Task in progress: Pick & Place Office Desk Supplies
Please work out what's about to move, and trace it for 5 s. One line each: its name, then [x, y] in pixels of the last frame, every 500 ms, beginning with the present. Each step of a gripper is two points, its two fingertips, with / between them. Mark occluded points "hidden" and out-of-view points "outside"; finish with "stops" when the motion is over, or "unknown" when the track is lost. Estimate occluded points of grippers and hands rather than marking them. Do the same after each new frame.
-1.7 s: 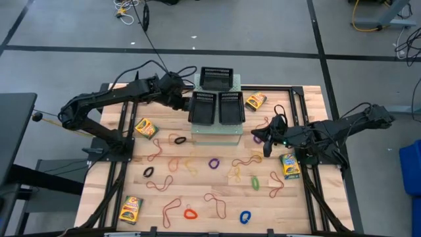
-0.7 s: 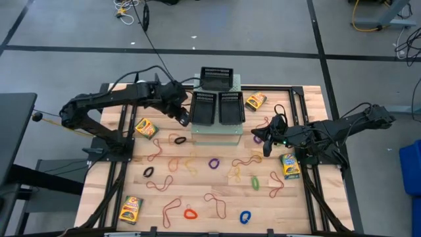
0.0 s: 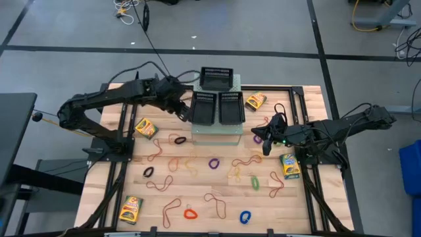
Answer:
robot's left gripper: [188, 110]/[188, 110] [186, 117]/[187, 118] [190, 119]/[190, 119] [192, 118]/[192, 118] [185, 110]/[185, 111] [185, 108]/[185, 108] [189, 119]/[189, 119] [191, 119]/[191, 119] [191, 124]/[191, 124] [195, 130]/[195, 130] [189, 124]/[189, 124]
robot's right gripper: [251, 130]/[252, 130] [251, 130]/[251, 130] [251, 130]/[251, 130] [251, 130]/[251, 130] [250, 121]/[250, 121] [241, 124]/[241, 124] [243, 124]/[243, 124] [252, 124]/[252, 124] [265, 134]/[265, 134] [265, 144]/[265, 143] [264, 158]/[265, 156]

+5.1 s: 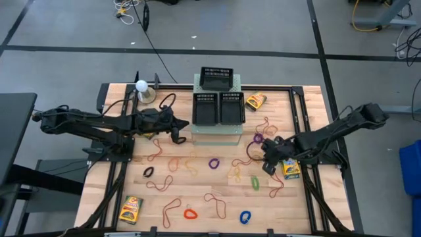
red rubber band: [247, 161] [247, 161] [247, 161] [247, 161] [247, 161] [250, 157] [247, 128] [229, 72] [215, 73] [208, 76] [211, 79]
robot's right gripper: [262, 161]/[264, 156] [256, 160]/[258, 156] [255, 158]/[256, 154] [257, 156]/[258, 152] [256, 158]/[256, 158] [257, 157]/[257, 157] [251, 123]/[251, 123] [227, 57]/[227, 57] [213, 54]/[213, 53] [215, 60]/[215, 60] [221, 66]/[221, 66]

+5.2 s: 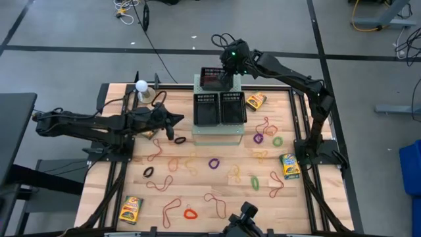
black hair tie: [180, 140] [180, 140] [180, 140] [180, 140] [180, 140] [180, 140] [175, 139] [178, 118] [189, 97] [200, 96] [204, 103]
robot's left gripper: [184, 116]/[184, 117] [184, 116]/[184, 116] [185, 118]/[185, 118] [173, 139]/[173, 140] [174, 137]/[177, 140] [176, 139]/[179, 142] [173, 140]/[174, 141] [173, 122]/[173, 122] [190, 96]/[190, 96] [198, 98]/[199, 98] [202, 104]/[203, 104]
robot's right gripper: [223, 66]/[224, 66] [221, 68]/[222, 66] [219, 68]/[223, 64] [242, 93]/[242, 93] [256, 96]/[256, 96] [255, 96]/[256, 96] [255, 96]/[256, 96] [256, 95]/[256, 95] [257, 91]/[258, 91] [254, 92]/[255, 92] [251, 95]/[251, 94]

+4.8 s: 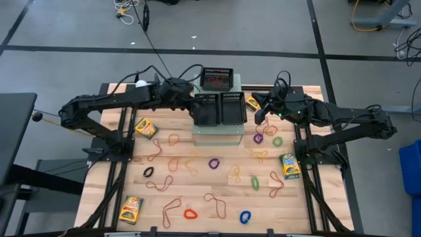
robot's left gripper: [201, 101]/[202, 102] [205, 104]/[206, 105] [202, 99]/[205, 103] [188, 105]/[189, 105] [185, 107]/[185, 107] stops
robot's right gripper: [252, 94]/[252, 94] [251, 95]/[251, 94] [250, 95]/[251, 95] [257, 107]/[258, 107] [259, 112]/[259, 112] [261, 107]/[264, 108] [256, 107]/[260, 110] [262, 106]/[263, 106] [258, 104]/[262, 106] [259, 106]/[259, 106] [270, 106]/[270, 106]

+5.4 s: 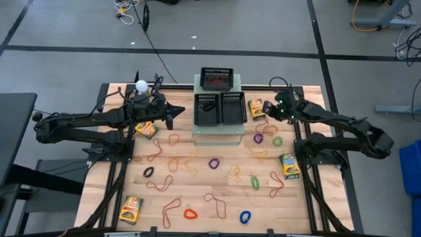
yellow crayon box: [257, 109] [257, 109] [255, 107] [255, 105] [259, 102] [262, 99] stops
robot's right gripper: [266, 114]/[269, 115] [261, 112]/[265, 117] [260, 111]/[262, 113] [263, 109]/[263, 109] [267, 96]/[267, 96] [271, 90]/[271, 90] [268, 93]/[268, 93] [266, 95]/[267, 92] [264, 97]/[267, 92] [263, 98]/[268, 91] [264, 96]/[271, 90]

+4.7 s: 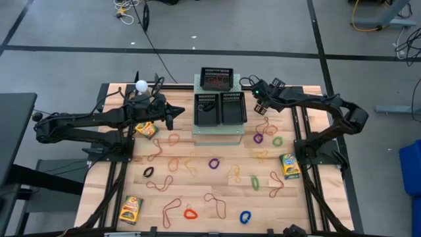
yellow crayon box: [262, 101] [264, 100] [265, 100] [266, 100] [266, 100] [266, 100] [266, 97] [264, 83] [246, 76] [232, 98] [232, 98]
robot's right gripper: [263, 98]/[268, 91] [267, 96]/[274, 91] [267, 90]/[272, 88] [265, 97]/[272, 92] [266, 97]/[271, 94] [265, 98]/[271, 94] [268, 102]/[271, 100] [273, 86]/[276, 84] [253, 83]/[254, 79] [241, 101]/[241, 97] [240, 100]/[240, 96]

